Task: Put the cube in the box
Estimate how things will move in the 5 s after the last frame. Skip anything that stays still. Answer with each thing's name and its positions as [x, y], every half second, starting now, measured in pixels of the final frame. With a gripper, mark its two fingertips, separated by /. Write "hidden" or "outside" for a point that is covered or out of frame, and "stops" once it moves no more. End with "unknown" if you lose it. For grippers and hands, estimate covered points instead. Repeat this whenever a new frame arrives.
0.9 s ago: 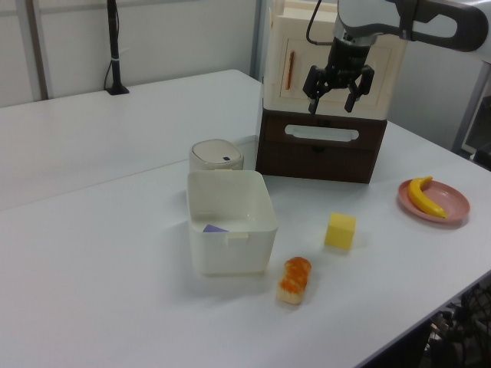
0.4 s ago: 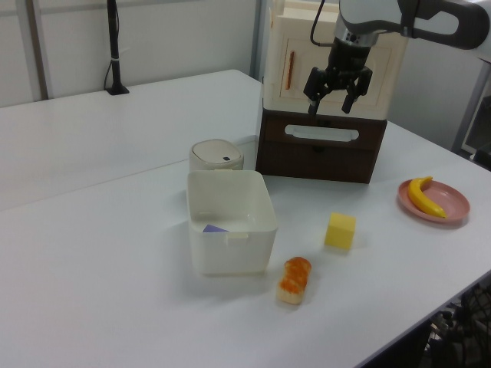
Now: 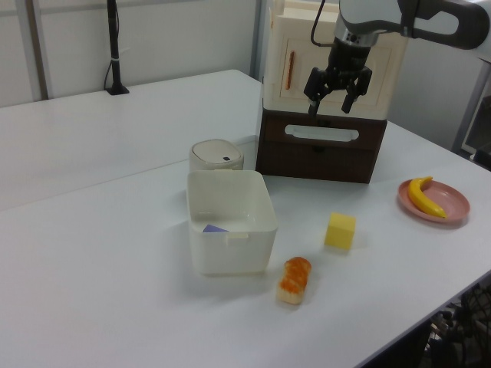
yellow cube: [340, 231] [340, 231] [340, 231] [340, 231] [340, 231] [340, 231] [340, 231] [339, 228] [319, 187] [284, 152] [257, 158]
gripper: [344, 112]/[313, 115] [351, 129]/[325, 136] [384, 153]/[368, 168] [368, 184]/[366, 202] [349, 198]/[349, 217] [351, 210]/[353, 229] [348, 217]/[350, 236] [348, 218]/[349, 230] [334, 185]/[333, 197] [298, 132]/[291, 141] [272, 153]/[258, 159]

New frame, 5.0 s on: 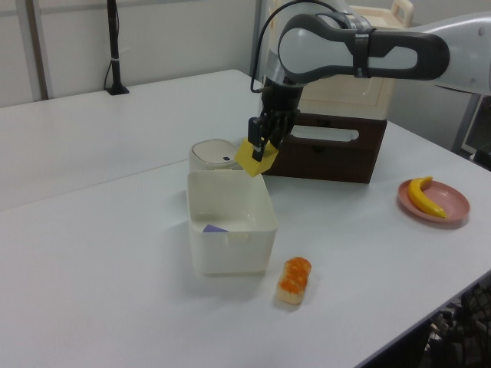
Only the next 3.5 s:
yellow cube: [256, 157] [261, 171] [246, 198] [237, 215] stops
gripper: [272, 152]/[258, 158] [280, 165]/[261, 170] [286, 159]/[255, 168] [302, 136]/[270, 141] [347, 107]/[314, 108] [354, 107]/[321, 107] stops

